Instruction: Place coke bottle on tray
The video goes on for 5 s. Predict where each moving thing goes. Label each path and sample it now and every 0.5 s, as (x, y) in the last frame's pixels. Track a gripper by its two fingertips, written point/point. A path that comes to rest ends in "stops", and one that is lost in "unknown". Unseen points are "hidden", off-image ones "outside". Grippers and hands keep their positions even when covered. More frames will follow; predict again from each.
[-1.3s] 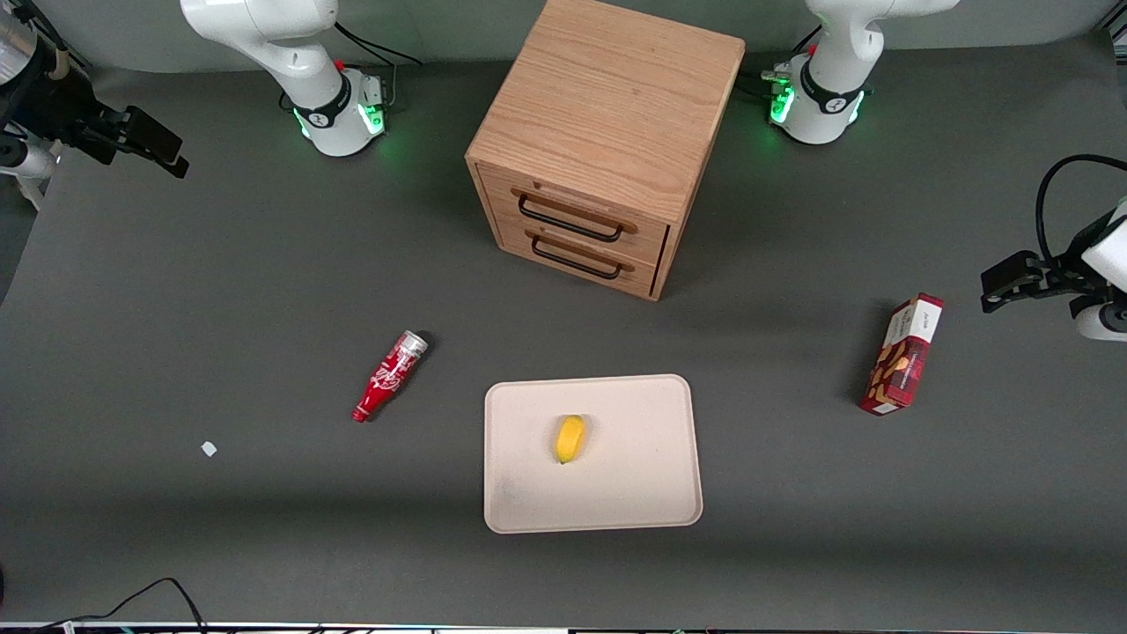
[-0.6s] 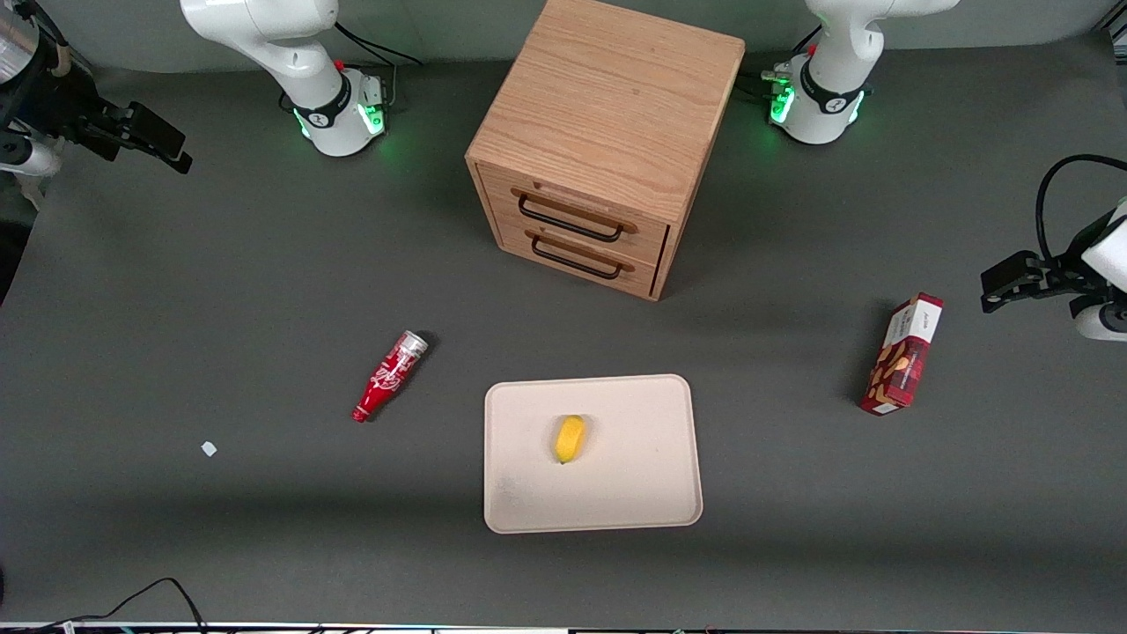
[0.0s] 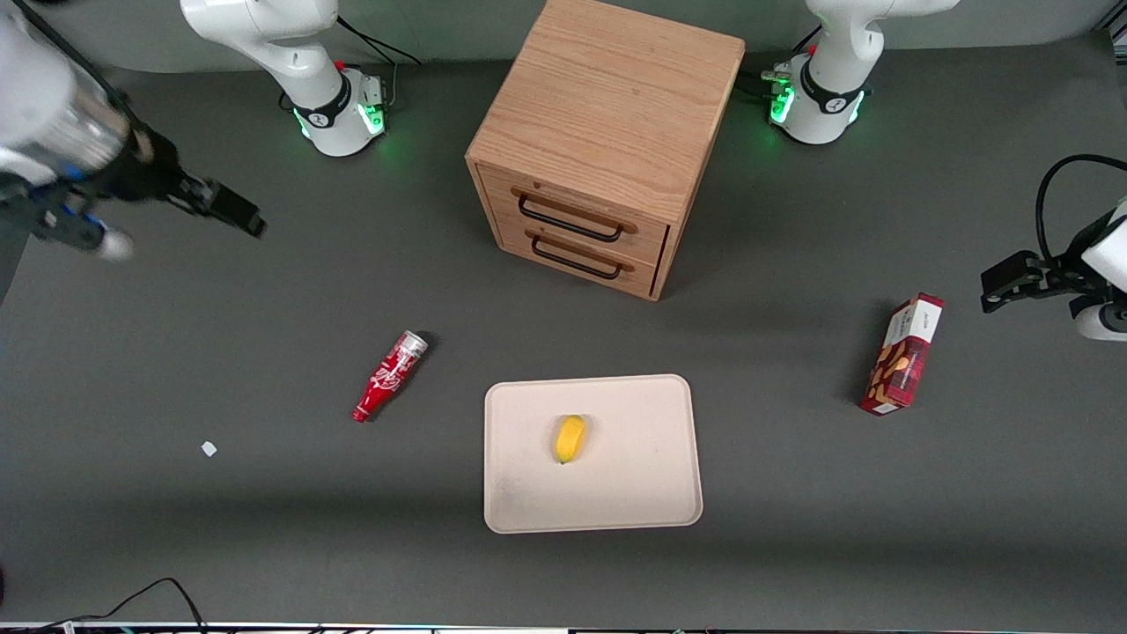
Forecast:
red coke bottle: (391, 375) (391, 375) (391, 375) (391, 375) (393, 378) (348, 369) (357, 368) (439, 412) (498, 445) (521, 449) (541, 453)
gripper: (203, 210)/(261, 230) (339, 322)/(379, 355) (377, 353)/(411, 385) (381, 356)/(412, 385) (388, 367)/(407, 383) (342, 366)/(370, 377) (326, 351)/(361, 354) (450, 407)/(481, 408) (498, 437)/(522, 444) (504, 436)/(533, 445) (485, 441)/(528, 452)

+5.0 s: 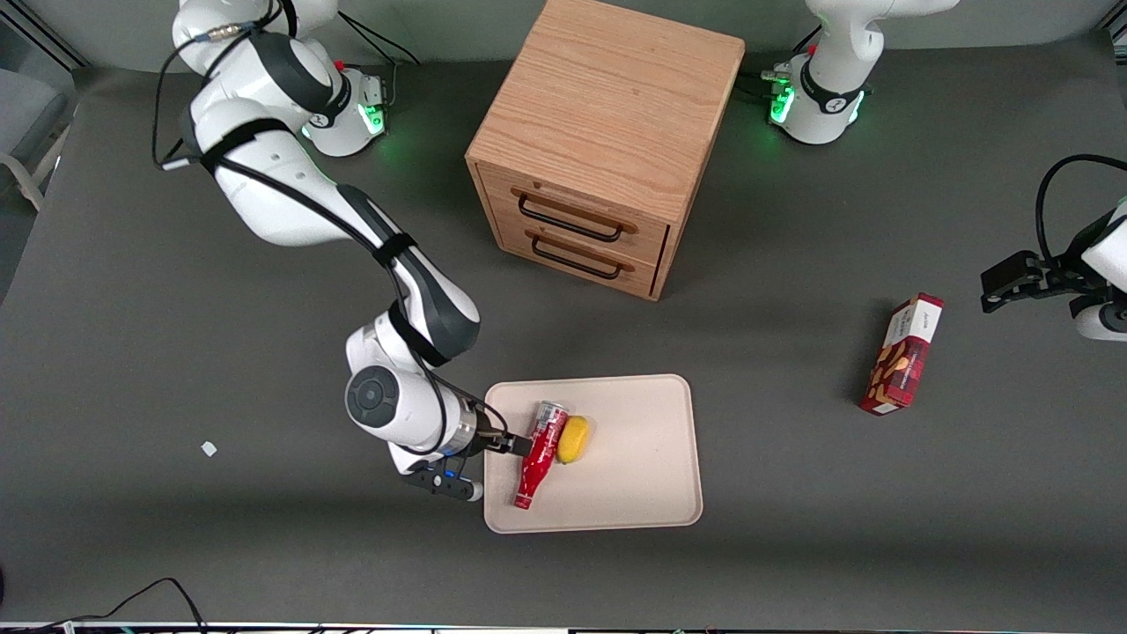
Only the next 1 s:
gripper: (487, 441)/(530, 453) (350, 374)/(409, 388) (106, 230)/(177, 241)

